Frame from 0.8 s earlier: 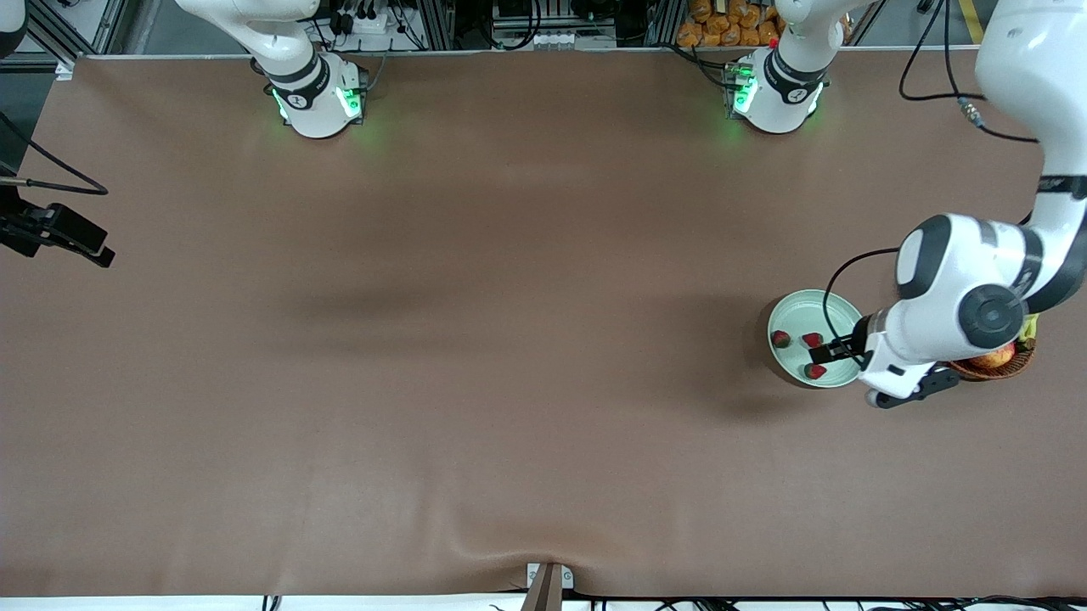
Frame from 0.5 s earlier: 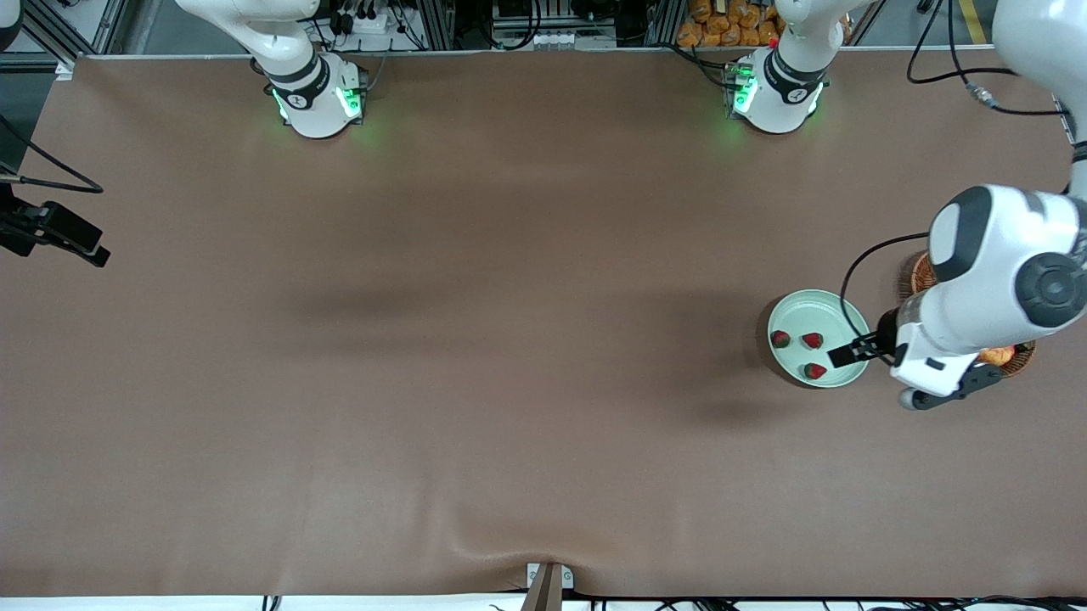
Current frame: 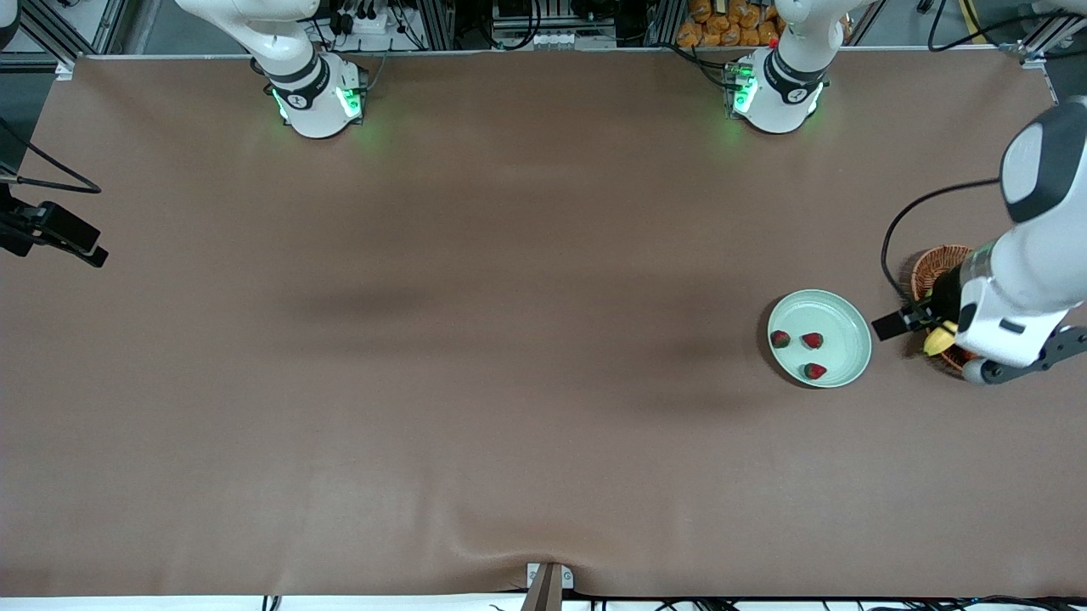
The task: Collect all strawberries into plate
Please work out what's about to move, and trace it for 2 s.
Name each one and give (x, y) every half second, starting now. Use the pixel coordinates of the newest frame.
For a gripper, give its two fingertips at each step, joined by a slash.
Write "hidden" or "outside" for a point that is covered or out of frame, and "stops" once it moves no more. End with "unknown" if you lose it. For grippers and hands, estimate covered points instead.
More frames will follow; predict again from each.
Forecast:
robot's left gripper: (881, 331)/(938, 308) (901, 296)/(968, 276) (917, 262)/(991, 248) (943, 227)/(1023, 218) (951, 201)/(1030, 193)

